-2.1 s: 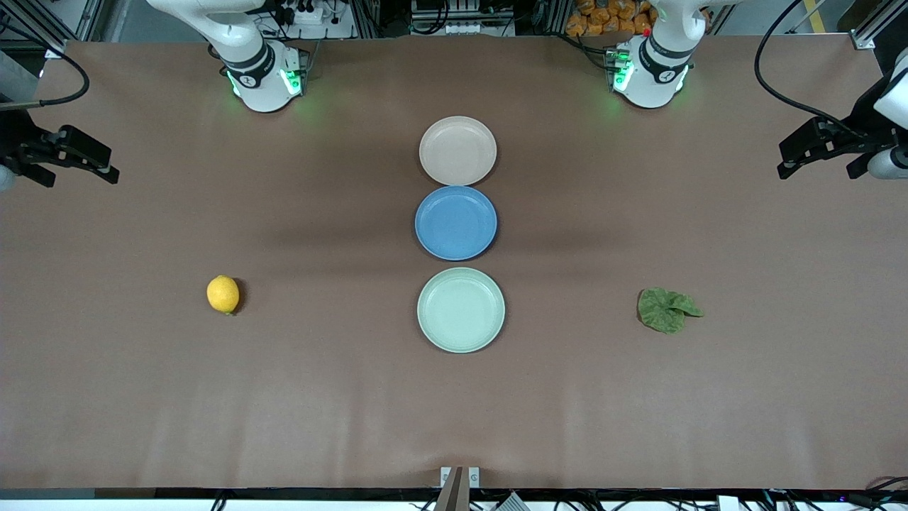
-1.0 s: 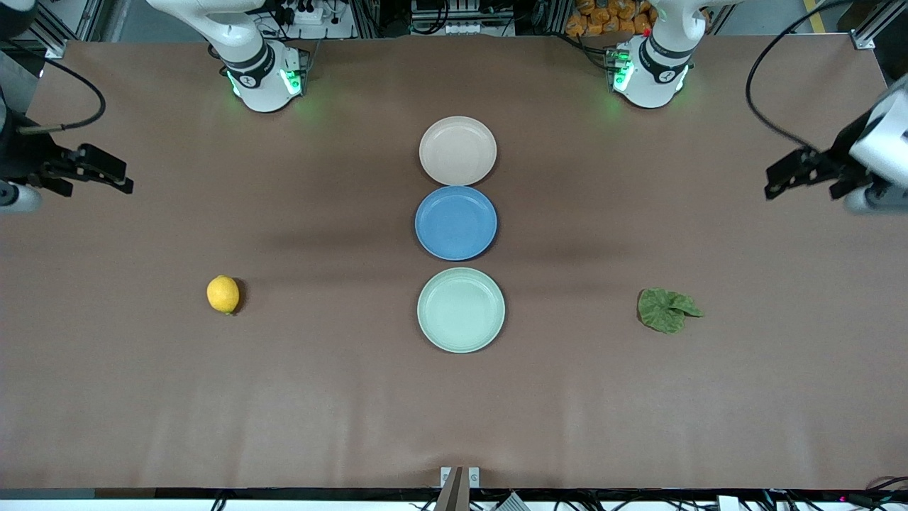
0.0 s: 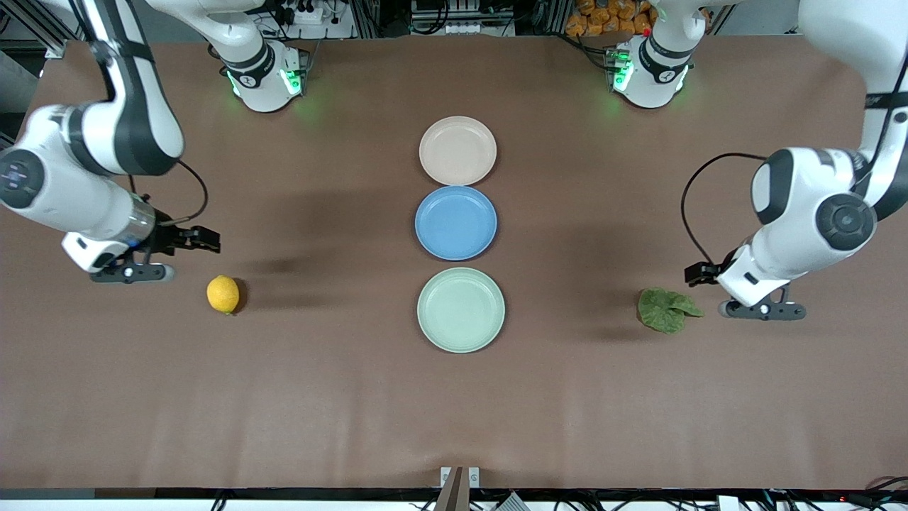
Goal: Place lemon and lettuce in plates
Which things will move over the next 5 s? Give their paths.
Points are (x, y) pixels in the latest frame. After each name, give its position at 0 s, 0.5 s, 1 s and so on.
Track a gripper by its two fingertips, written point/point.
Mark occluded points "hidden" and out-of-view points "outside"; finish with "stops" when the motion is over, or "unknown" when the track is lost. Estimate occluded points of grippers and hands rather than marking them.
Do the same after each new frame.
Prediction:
yellow lemon: (223, 294) (223, 294) (223, 294) (222, 295) (221, 297) (221, 295) (241, 290) (248, 273) (291, 255) (365, 228) (416, 206)
green lettuce leaf: (667, 309) (667, 309) (667, 310) (670, 312) (672, 313) (671, 320) (630, 323) (568, 316) (503, 312) (471, 308) (467, 315)
robot's left gripper: (693, 284)/(737, 285) (669, 301)/(708, 303) (659, 309)/(695, 311) (659, 312)/(681, 313) (671, 317)/(673, 317) (673, 325)/(675, 325) (633, 327)/(635, 328) (569, 318)/(571, 318) (499, 313)/(501, 313) (470, 311)/(473, 310) (459, 317)/(486, 310)
robot's right gripper: (173, 251)/(216, 249) (196, 267)/(235, 265) (188, 283)/(225, 279) (193, 293)/(229, 290) (199, 295)/(233, 292) (209, 293)/(235, 290) (231, 288)/(256, 284) (237, 271)/(263, 266) (280, 250)/(307, 249) (353, 223)/(381, 225) (406, 199)/(431, 205)

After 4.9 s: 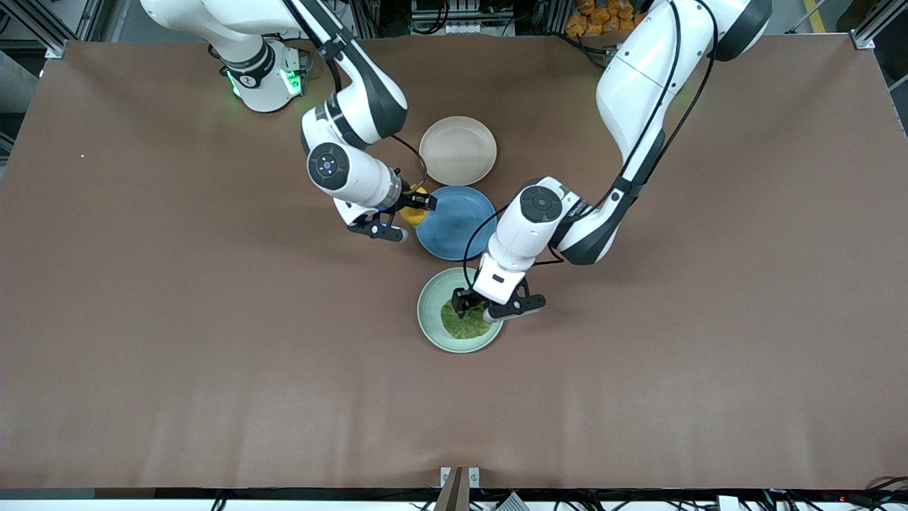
yellow lemon: (414, 207) (432, 199) (447, 180) (461, 156) (464, 151) stops
robot's left gripper: (460, 316)/(484, 310) (475, 334)/(511, 323) (527, 320)/(569, 308) (631, 290)/(684, 287) (684, 257)/(741, 252) (729, 238)/(787, 230) (751, 222)/(808, 211) (763, 202)/(822, 190) (770, 196)/(830, 183) stops
robot's right gripper: (405, 200)/(430, 205) (422, 194)/(447, 200) (433, 178)/(458, 183) (449, 150)/(474, 154) (447, 144)/(472, 147) (448, 148)/(477, 152) (438, 153)/(471, 159) (379, 187)/(416, 191) (296, 234)/(332, 234) (229, 254)/(269, 251) (143, 249)/(193, 243)

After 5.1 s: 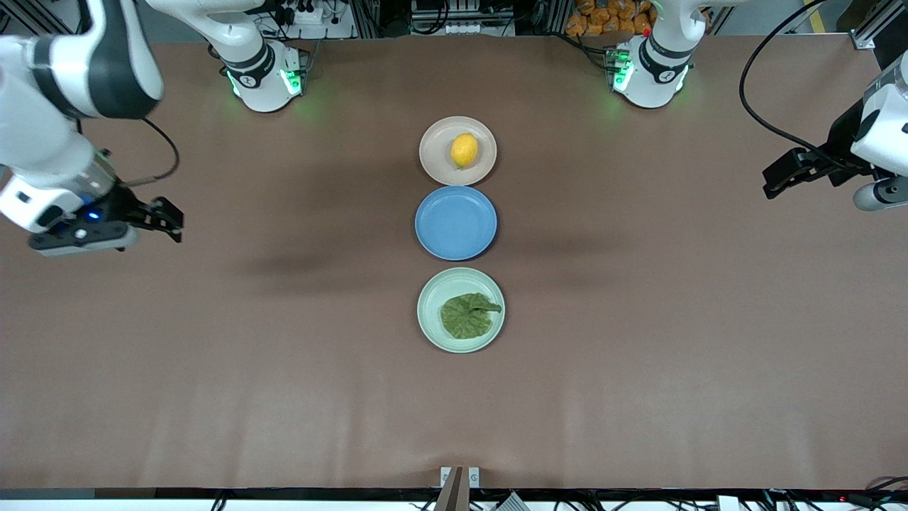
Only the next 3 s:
robot's right gripper: (123, 246)/(176, 238) (69, 215)/(125, 205) (39, 195)/(97, 189) stops

